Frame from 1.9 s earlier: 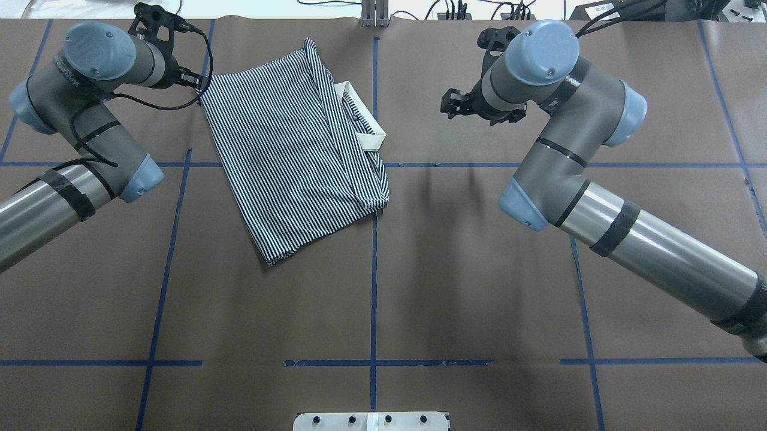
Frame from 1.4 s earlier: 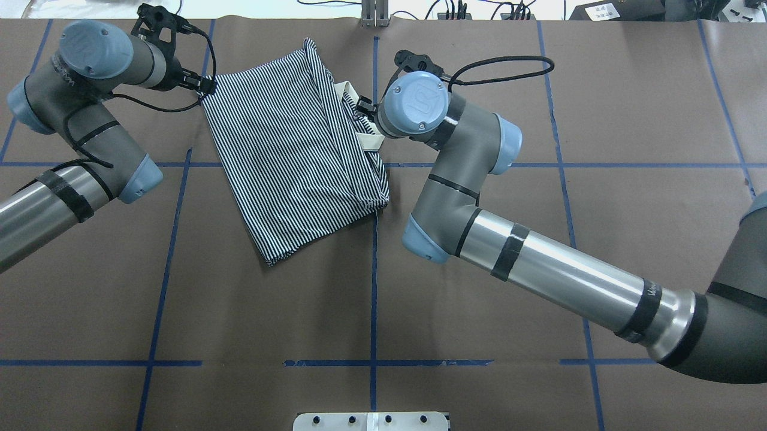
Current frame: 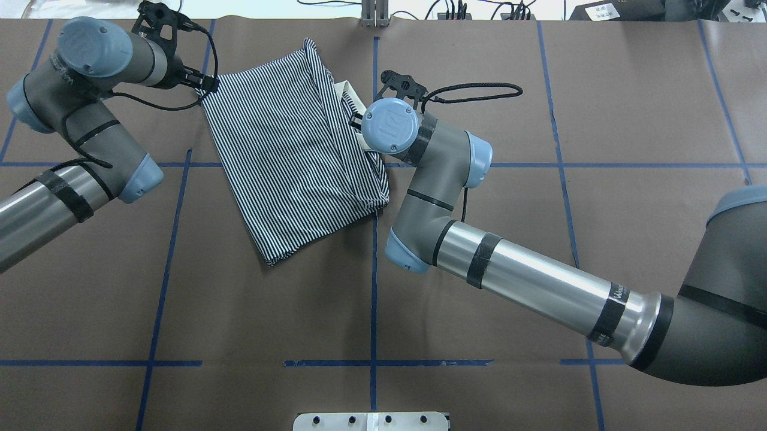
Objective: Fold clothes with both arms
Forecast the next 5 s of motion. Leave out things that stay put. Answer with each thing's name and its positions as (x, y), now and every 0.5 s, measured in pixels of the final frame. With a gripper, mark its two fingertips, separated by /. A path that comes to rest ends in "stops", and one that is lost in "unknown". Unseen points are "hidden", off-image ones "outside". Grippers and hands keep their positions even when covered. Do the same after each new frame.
black-and-white striped shirt: (296, 152) (303, 156) (335, 176) (354, 186) (369, 194) stops
robot's left gripper: (175, 70)/(214, 84) (176, 71)/(216, 85) (178, 71)/(217, 86) (181, 74)/(220, 88) (183, 74)/(221, 89) (183, 74)/(222, 89) (183, 74)/(222, 89) (184, 76)/(223, 90) (187, 78)/(227, 92) (189, 80)/(228, 94) (192, 85)/(231, 97)
robot's right gripper: (378, 134)/(379, 135) (385, 143)/(387, 144) (421, 187)/(422, 187) (450, 208)/(452, 209) (451, 218)/(465, 222) (421, 234)/(465, 240) (398, 263)/(442, 255) (400, 285)/(431, 267) (407, 297)/(429, 280) (418, 281)/(421, 278) (416, 278)/(423, 272)

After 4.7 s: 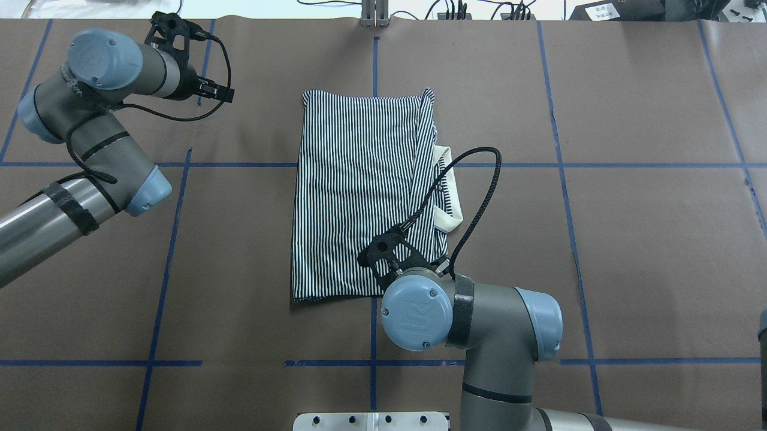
robot's left gripper: (190, 82)/(229, 95) (193, 85)/(231, 98) (193, 86)/(232, 98) (194, 87)/(233, 100) (196, 89)/(235, 102) (199, 91)/(237, 104) (200, 92)/(238, 105) (201, 94)/(240, 106) stops
robot's right gripper: (419, 278)/(421, 277) (414, 278)/(425, 270) (413, 277)/(423, 269) (415, 275)/(420, 271) (421, 268)/(421, 267) (451, 277)/(452, 276) (462, 302)/(464, 301) (443, 288)/(473, 274) (431, 259)/(474, 241) (436, 268)/(477, 250) (448, 262)/(489, 243)

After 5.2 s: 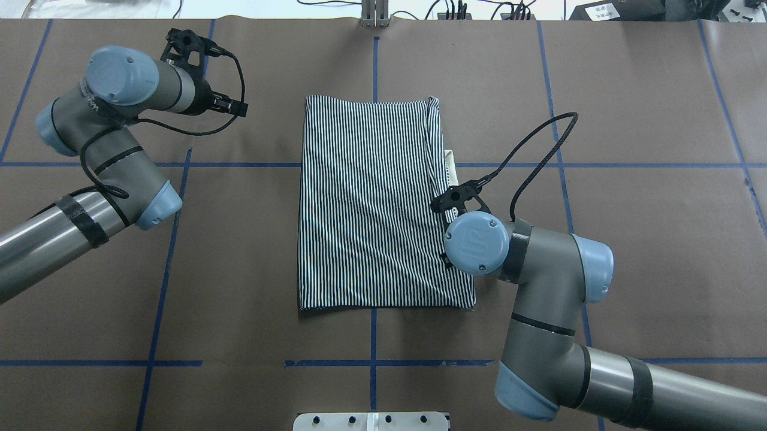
robot's left gripper: (204, 97)/(242, 109) (205, 98)/(243, 110) (205, 98)/(243, 110) (205, 99)/(243, 111) (205, 99)/(243, 111) (205, 99)/(243, 111) (206, 99)/(244, 111) (215, 93)/(253, 106) (243, 111)/(282, 118) (264, 185)/(303, 185) (280, 255)/(318, 249)
robot's right gripper: (464, 254)/(504, 235) (505, 238)/(545, 217) (450, 207)/(492, 189) (423, 197)/(464, 181) (432, 200)/(471, 185) (476, 187)/(514, 169) (505, 177)/(544, 157) (462, 162)/(504, 148) (431, 156)/(475, 153) (440, 195)/(481, 203) (447, 243)/(485, 257)

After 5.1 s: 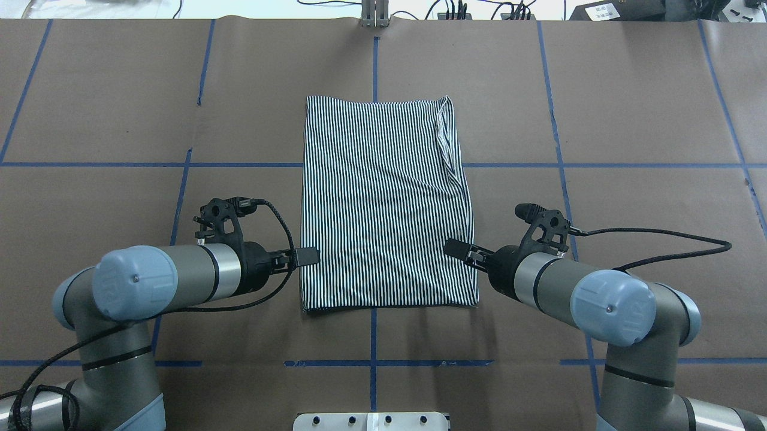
robot's left gripper: (281, 261)/(318, 255) (295, 297)/(313, 291) (305, 307)/(322, 302) (309, 306)/(327, 300) (301, 303)/(323, 297) (302, 306)/(322, 300) (314, 303)/(315, 303) stops
robot's right gripper: (446, 245)/(483, 260) (447, 248)/(480, 264) (447, 246)/(481, 263) (447, 246)/(481, 264) (447, 246)/(481, 264) (446, 248)/(481, 265) (446, 250)/(480, 267) (440, 263)/(468, 279) (426, 276)/(452, 293) (430, 272)/(457, 290) (436, 262)/(466, 278)

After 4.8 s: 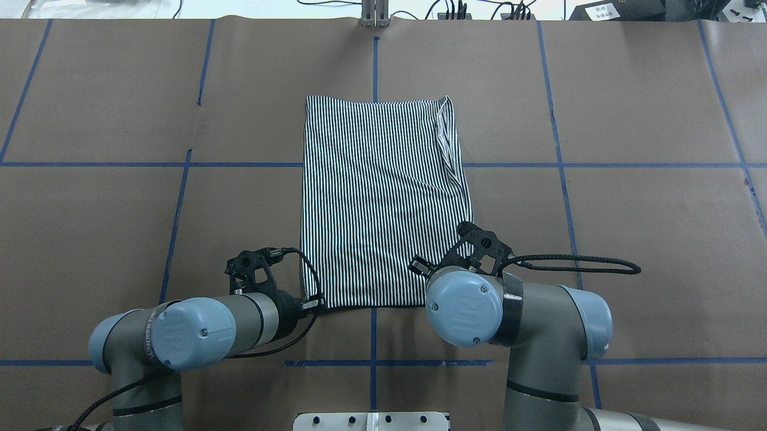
robot's right gripper: (434, 265)/(463, 282) (428, 260)/(457, 276) (422, 265)/(451, 280) (422, 274)/(451, 289) (426, 275)/(454, 288) (429, 274)/(456, 288) (430, 275)/(456, 288) (432, 276)/(452, 287) (438, 280)/(440, 280) stops

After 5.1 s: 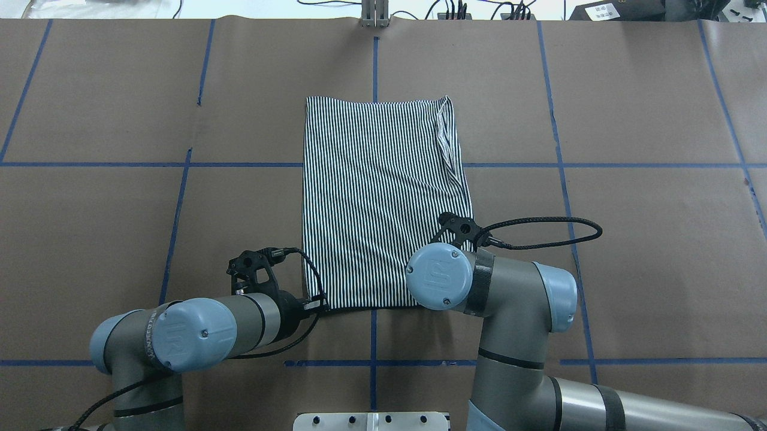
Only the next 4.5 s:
black-and-white striped shirt: (386, 205) (383, 207) (377, 236) (373, 246) (373, 231) (371, 221) (367, 216) stops
robot's left gripper: (318, 304)/(318, 304) (319, 303)/(320, 303) (302, 316)/(303, 316) (295, 311)/(296, 311) (294, 236)/(295, 235) (300, 187)/(300, 187) (304, 161)/(305, 161) (303, 162)/(304, 162) (280, 158)/(309, 160) (259, 154)/(303, 159)
robot's right gripper: (441, 279)/(442, 280) (436, 274)/(437, 275) (437, 296)/(439, 297) (438, 303)/(440, 304) (436, 236)/(438, 237) (422, 184)/(424, 184) (421, 170)/(422, 171) (420, 170)/(423, 171) (386, 157)/(416, 168) (371, 185)/(414, 190)

